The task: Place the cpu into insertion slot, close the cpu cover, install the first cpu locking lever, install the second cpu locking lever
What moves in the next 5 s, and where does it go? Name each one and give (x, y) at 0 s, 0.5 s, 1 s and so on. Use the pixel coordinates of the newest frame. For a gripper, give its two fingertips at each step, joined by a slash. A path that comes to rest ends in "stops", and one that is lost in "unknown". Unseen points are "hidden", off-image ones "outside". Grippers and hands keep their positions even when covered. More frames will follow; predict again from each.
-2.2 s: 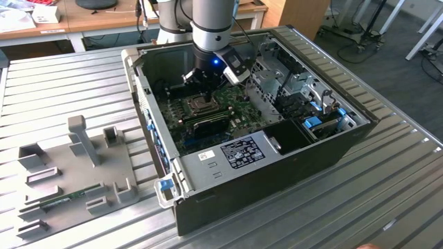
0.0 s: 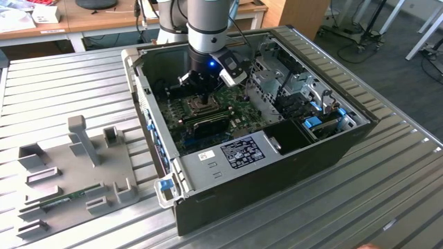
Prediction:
gripper: (205, 101)/(205, 101) (205, 102)/(205, 102) (204, 103)/(204, 103) (203, 103)/(202, 103) (201, 105)/(201, 105) (199, 106)/(199, 106) stops

